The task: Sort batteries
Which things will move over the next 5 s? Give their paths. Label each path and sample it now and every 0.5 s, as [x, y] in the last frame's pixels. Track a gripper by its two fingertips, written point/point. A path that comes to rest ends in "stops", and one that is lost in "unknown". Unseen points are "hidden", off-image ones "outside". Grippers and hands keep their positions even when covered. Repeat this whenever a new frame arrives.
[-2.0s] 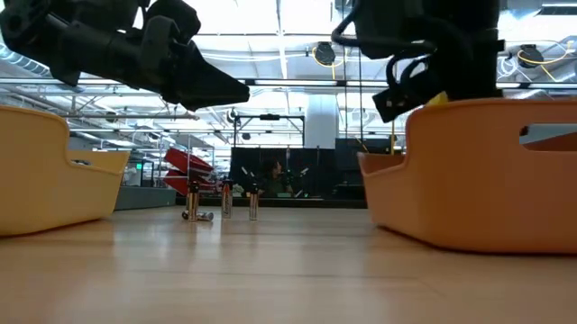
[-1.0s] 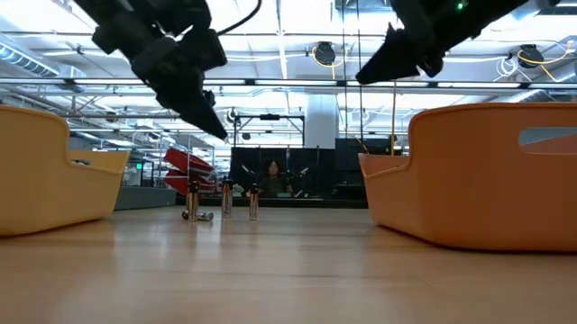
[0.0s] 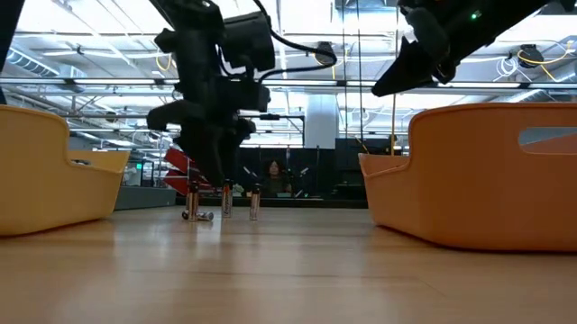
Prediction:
black and silver battery: [254, 202] [270, 217] stops
black and silver battery: [227, 199] [227, 199] [239, 176] [93, 123] hidden hidden hidden hidden hidden hidden hidden
black and silver battery: hidden hidden [226, 199] [226, 199] [226, 199] [226, 199] [226, 199] [226, 199] [231, 195] [242, 159] [200, 103]
robot's left gripper: [231, 184]/[217, 187] [235, 198]/[223, 202] [235, 202]/[231, 203] [65, 107]/[57, 100] [83, 122]/[55, 101] [234, 122]/[230, 124] [236, 169]/[235, 170] [236, 195]/[234, 199] [231, 210]/[230, 210] [250, 172]/[250, 172] [244, 86]/[243, 84]
robot's right gripper: [375, 91]/[378, 92] [377, 88]/[380, 90] [379, 88]/[381, 90] [384, 86]/[386, 89] [385, 81]/[387, 84] [384, 93]/[387, 95] [383, 95]/[385, 97] [384, 95]/[386, 98] [384, 95]/[386, 98] [385, 97]/[387, 99] [392, 109]/[394, 111]

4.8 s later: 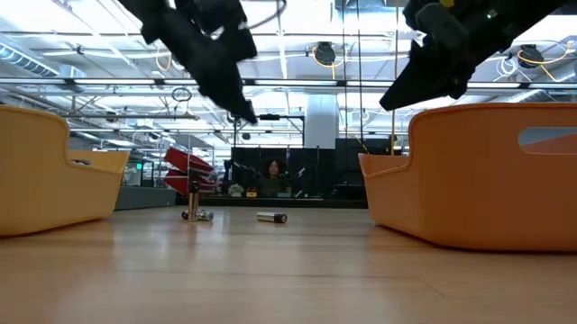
black and silver battery: [250, 112] [125, 90] hidden hidden hidden hidden hidden hidden hidden hidden hidden
black and silver battery: [193, 202] [193, 202] [193, 202] [193, 202] [193, 202] [193, 202] [193, 202] [201, 189] [78, 119] hidden hidden
black and silver battery: [198, 216] [198, 216] [198, 216] [198, 216] [198, 216] [198, 216] [198, 216] [209, 214] stops
robot's left gripper: [255, 123]/[254, 122] [129, 105]/[125, 103] [61, 178]/[50, 178] [99, 137]/[83, 132] [200, 134]/[191, 131] [211, 176]/[199, 179] [205, 200]/[195, 206] [209, 190]/[208, 190] [84, 121]/[81, 118] [72, 143]/[55, 130] [186, 130]/[178, 128]
robot's right gripper: [384, 103]/[386, 106] [387, 92]/[390, 94] [339, 104]/[342, 105] [348, 99]/[349, 100] [362, 84]/[364, 86] [361, 97]/[363, 98] [360, 96]/[362, 97] [360, 95]/[362, 96] [361, 97]/[363, 98] [357, 90]/[358, 92] [342, 93]/[343, 95]

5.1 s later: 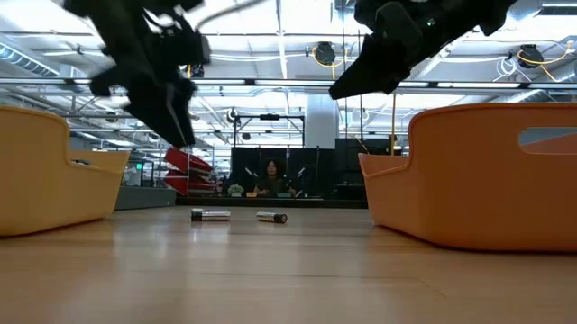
black and silver battery: [210, 216] [210, 217] [211, 218] [211, 219] [211, 219] [211, 219] [211, 219] [211, 219] [211, 219] [207, 214] [199, 203]
black and silver battery: [206, 212] [200, 213] [195, 214] [177, 195] [140, 147] [117, 119] hidden hidden hidden hidden hidden
robot's left gripper: [193, 144]/[183, 147] [216, 187]/[197, 196] [202, 221]/[184, 226] [194, 223]/[192, 224] [197, 169]/[195, 169] [70, 160]/[67, 159] [89, 149]/[75, 141] [187, 167]/[176, 162] [222, 197]/[214, 200] [207, 232]/[206, 233] [198, 209]/[196, 210]
robot's right gripper: [334, 92]/[334, 94] [332, 105]/[333, 108] [332, 105]/[333, 108] [332, 105]/[333, 108] [333, 106]/[334, 109] [335, 106]/[335, 109] [334, 104]/[334, 107] [334, 104]/[334, 107] [334, 104]/[334, 107] [334, 104]/[334, 107] [330, 97]/[330, 100]

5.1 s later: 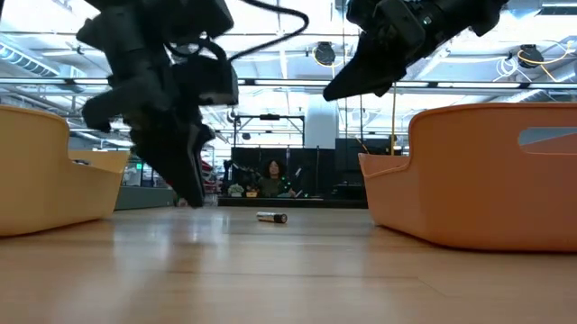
black and silver battery: [271, 217] [271, 217] [271, 217] [271, 217] [271, 217] [271, 217] [271, 217] [271, 217] [267, 207] [259, 188] [150, 144]
black and silver battery: [197, 202] [86, 92] hidden hidden hidden hidden hidden hidden hidden hidden hidden
robot's left gripper: [200, 204]/[198, 204] [110, 90]/[107, 88] [32, 162]/[27, 160] [48, 186]/[40, 187] [124, 121]/[114, 115] [209, 151]/[196, 151] [253, 188]/[241, 192] [278, 206]/[266, 210] [269, 228]/[264, 229] [257, 209]/[255, 209] [195, 132]/[193, 131]
robot's right gripper: [329, 92]/[328, 96] [338, 94]/[337, 97] [336, 92]/[336, 96] [336, 91]/[335, 95] [331, 85]/[330, 88] [333, 77]/[332, 81] [346, 94]/[344, 97] [350, 104]/[347, 107] [349, 103]/[346, 106] [349, 90]/[347, 93] [353, 78]/[351, 82]

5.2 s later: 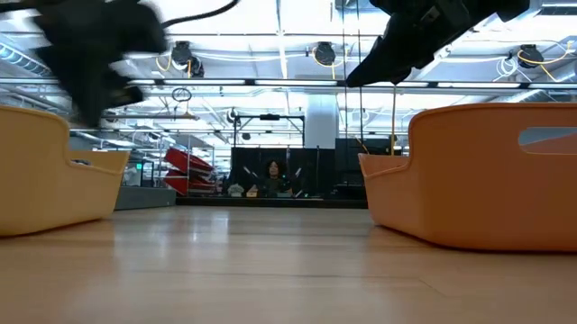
robot's left gripper: [101, 130]/[99, 128] [73, 177]/[56, 172] [116, 107]/[96, 98] [136, 99]/[127, 91] [144, 93]/[143, 87] [145, 99]/[145, 96] [143, 110]/[143, 110] stops
robot's right gripper: [353, 79]/[350, 82] [352, 69]/[349, 73] [398, 54]/[398, 54] [420, 106]/[419, 106] [415, 116]/[415, 117] [417, 123]/[417, 124] stops

